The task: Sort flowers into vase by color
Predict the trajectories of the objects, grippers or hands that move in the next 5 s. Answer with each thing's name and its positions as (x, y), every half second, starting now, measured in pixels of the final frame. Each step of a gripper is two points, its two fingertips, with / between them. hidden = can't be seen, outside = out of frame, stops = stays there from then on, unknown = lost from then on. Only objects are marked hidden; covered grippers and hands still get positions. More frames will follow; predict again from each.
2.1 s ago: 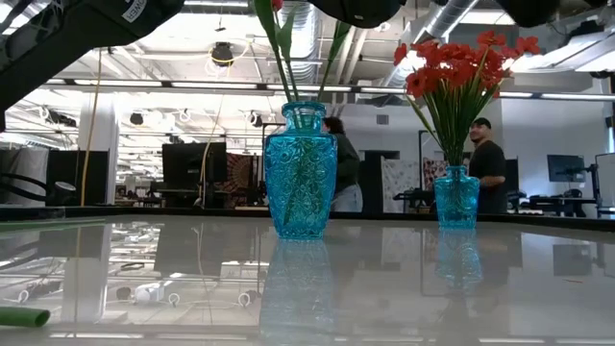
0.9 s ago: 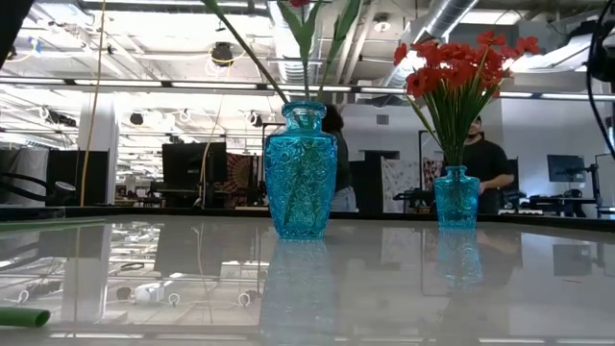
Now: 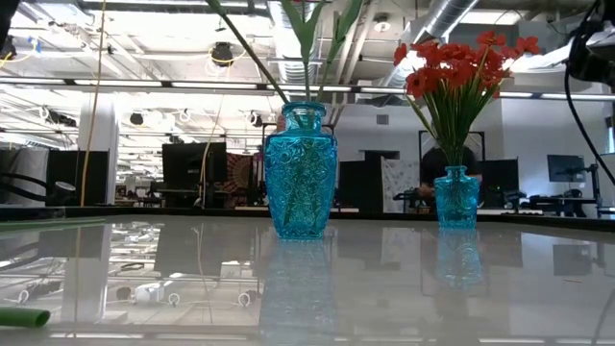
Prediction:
robot's left gripper: outside outside outside outside outside outside outside outside outside (148, 38)/(146, 13) outside
robot's right gripper: outside outside outside outside outside outside outside outside (564, 9)/(563, 13) outside/(560, 2) outside/(565, 1)

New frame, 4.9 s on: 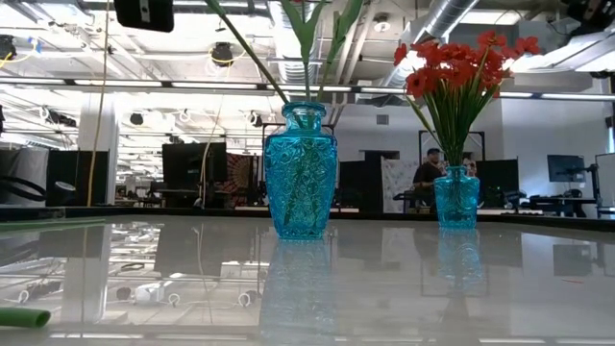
long-stemmed red tulip: (267, 75) (287, 77) (284, 78) stops
orange tulip: (34, 224) (34, 224) (34, 224) (34, 224) (34, 224) (34, 224) (34, 224) (27, 207) (86, 131) (174, 24) hidden
robot's left gripper: outside outside outside (149, 41)/(155, 23) (39, 147)/(52, 142) outside outside outside (115, 131)/(115, 131) (182, 17)/(182, 17) outside
robot's right gripper: outside/(565, 1) outside/(565, 1) outside/(565, 1) outside outside outside outside/(565, 2) outside/(570, 1) outside outside outside

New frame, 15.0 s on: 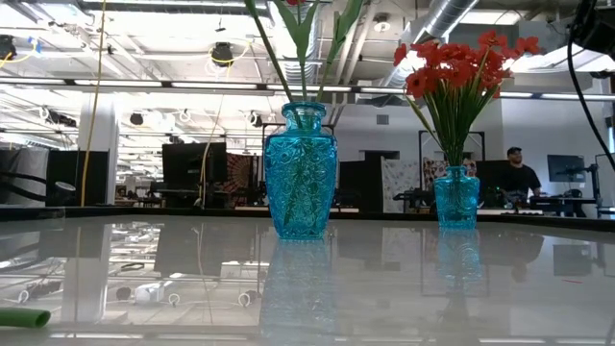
large blue glass vase: (301, 170) (315, 173) stops
long-stemmed red tulip: (282, 79) (290, 80) (326, 85) (333, 88) stops
red tulip with broad leaf: (324, 82) (332, 85) (336, 86) stops

